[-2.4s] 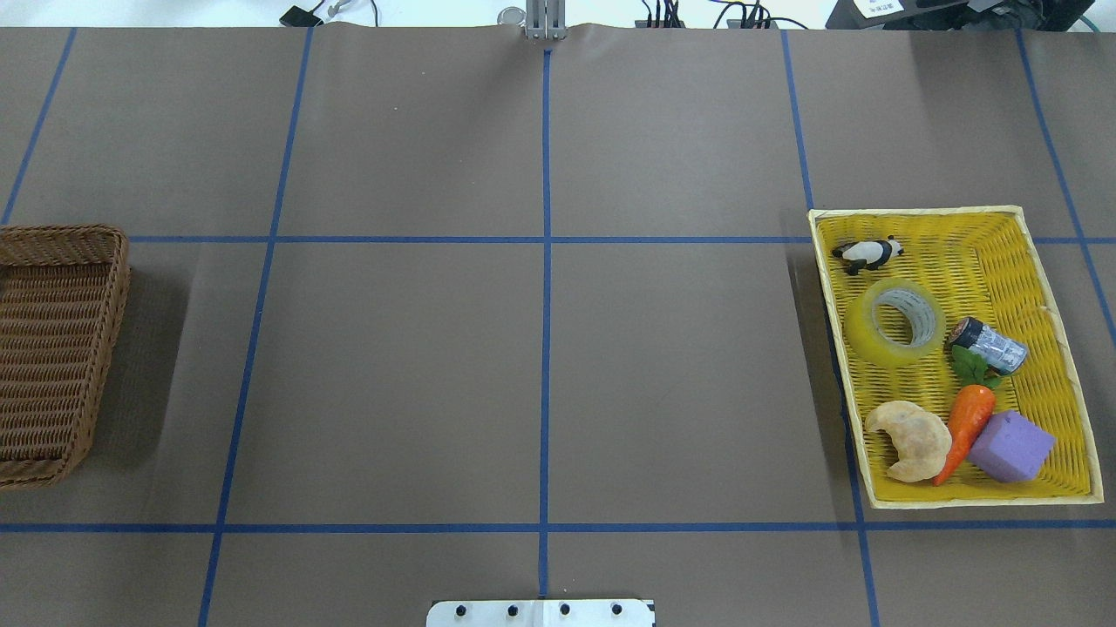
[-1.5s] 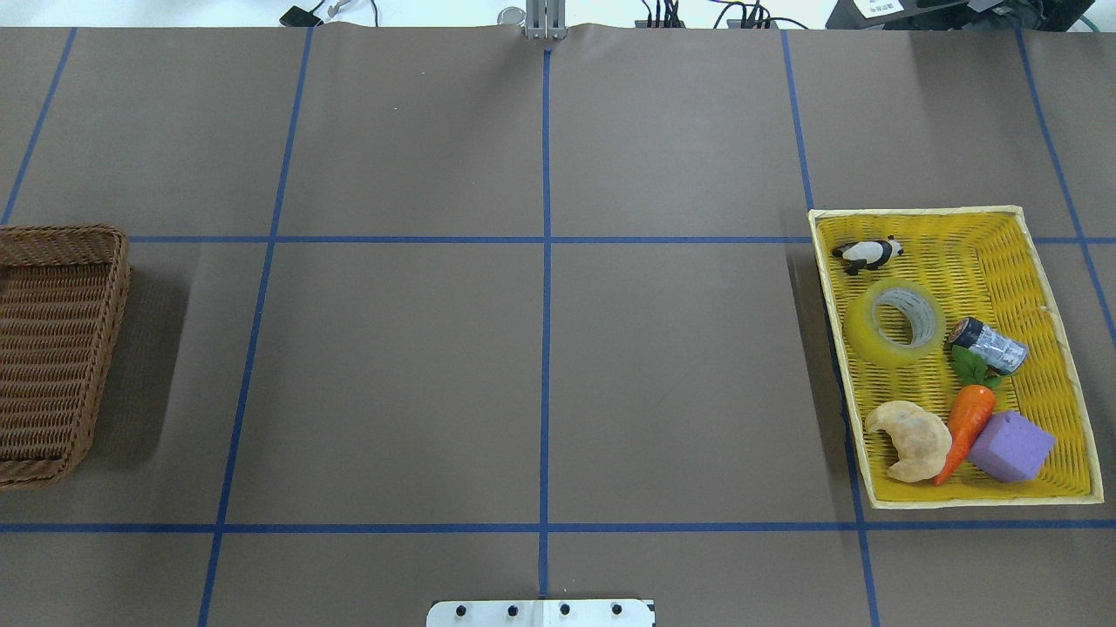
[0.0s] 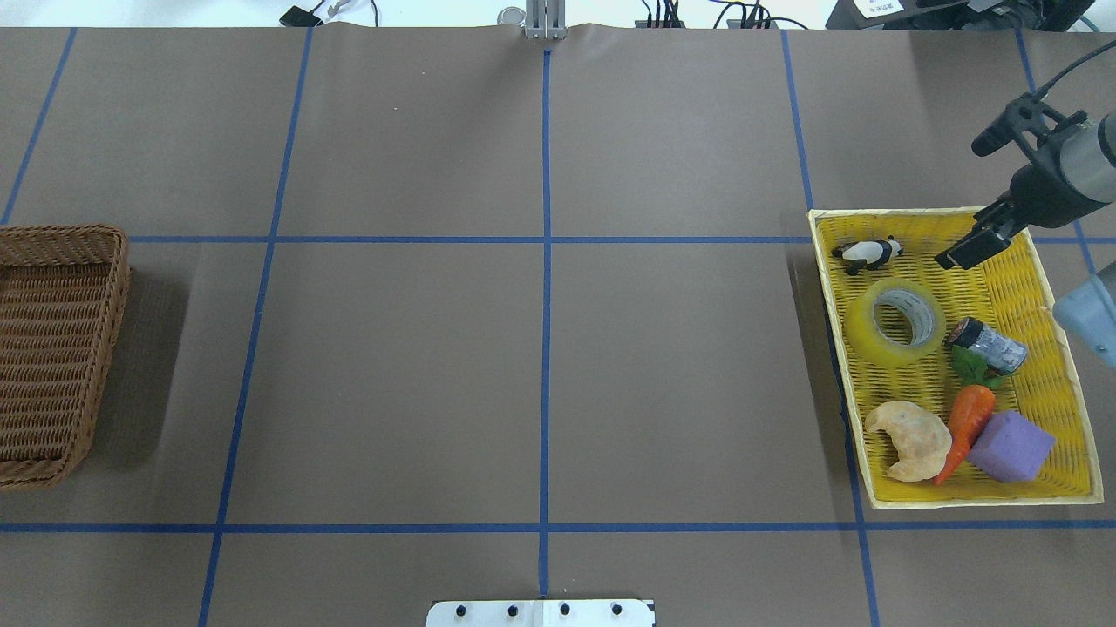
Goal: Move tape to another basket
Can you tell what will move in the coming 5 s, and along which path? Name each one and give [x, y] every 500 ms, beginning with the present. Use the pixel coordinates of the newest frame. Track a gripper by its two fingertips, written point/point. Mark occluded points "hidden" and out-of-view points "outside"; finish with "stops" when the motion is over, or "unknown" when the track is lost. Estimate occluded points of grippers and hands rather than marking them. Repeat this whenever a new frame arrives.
yellow tape roll: [896, 322] [896, 322] [896, 322] [901, 329] [904, 287] [880, 245] [754, 228] [627, 211] [510, 220] [397, 243] [284, 265]
right gripper: [938, 261]/[961, 266] [912, 294]/[931, 299] [912, 313]/[929, 317] [918, 312]/[933, 315] [924, 270]/[939, 273] [902, 230]/[919, 232] [780, 214]/[796, 218] [657, 198]/[672, 203] [531, 216]/[544, 223] [403, 250]/[413, 261] [275, 284]/[283, 298]

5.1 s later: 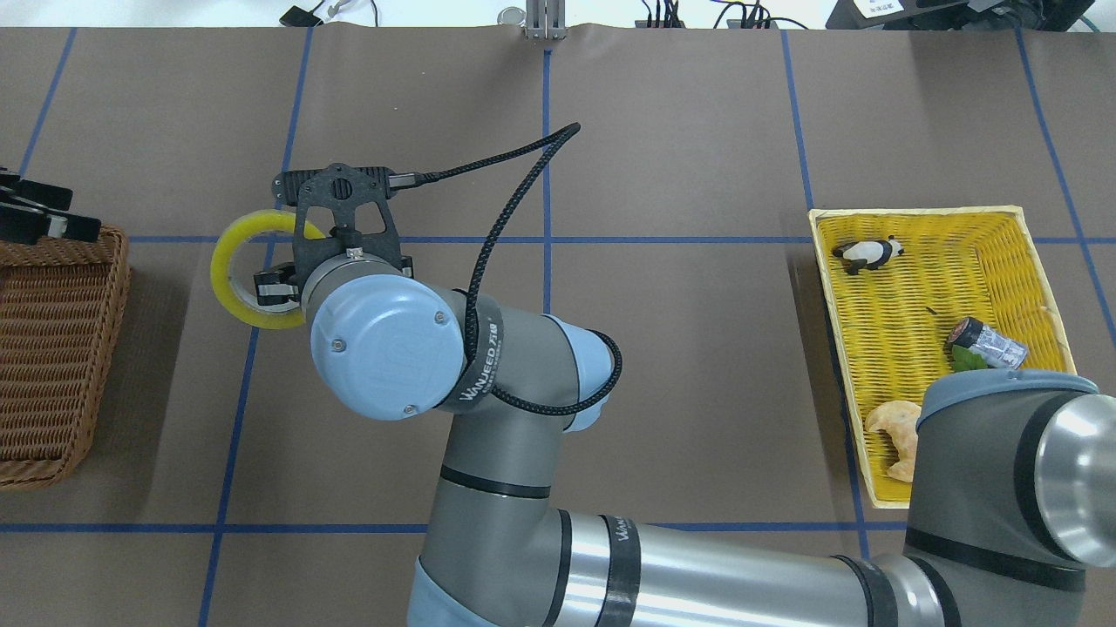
yellow tape roll: [267, 268] [240, 275] [214, 282] [193, 288] [198, 289] [201, 289] [170, 297] [120, 309] [56, 328] [6, 304] [4, 258]
left gripper: [98, 230]/[72, 199] [122, 245]/[99, 211] [146, 260]/[127, 223] [169, 272]/[152, 236] [185, 276]/[165, 248] [190, 277]/[169, 253] [157, 283]/[136, 261] [105, 293]/[84, 272] [33, 312]/[17, 291] outside outside
right gripper: [256, 289]/[263, 303] [229, 298]/[236, 312] [202, 306]/[209, 320] [180, 314]/[187, 328] [180, 319]/[188, 332] [203, 323]/[218, 349] [299, 274]/[317, 298] [429, 196]/[448, 207] [578, 111]/[597, 112] [707, 52]/[725, 46] [755, 38]/[770, 33]

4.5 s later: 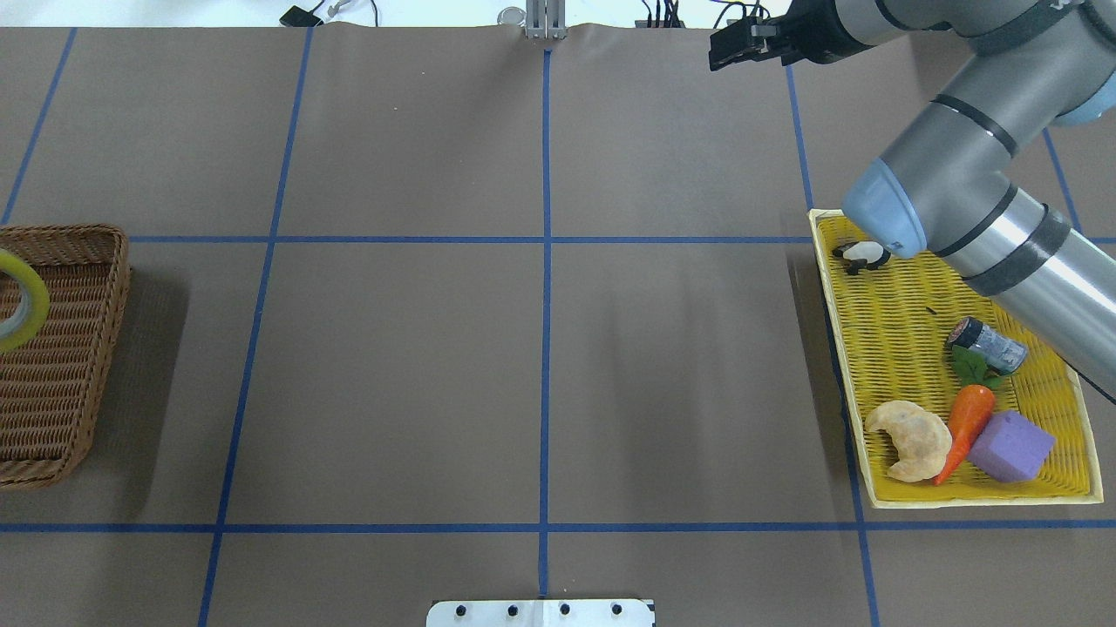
yellow tape roll: [5, 303] [4, 257] [3, 254] [3, 258] [14, 281] [23, 349] [25, 379] [31, 352] stops
right gripper: [710, 51]/[727, 45] [756, 38]/[770, 33] [878, 51]/[892, 44] [1011, 67]/[1025, 59] [1063, 74]/[1077, 64] [1070, 73]/[1084, 62] [1103, 67]/[1109, 58] outside outside outside outside

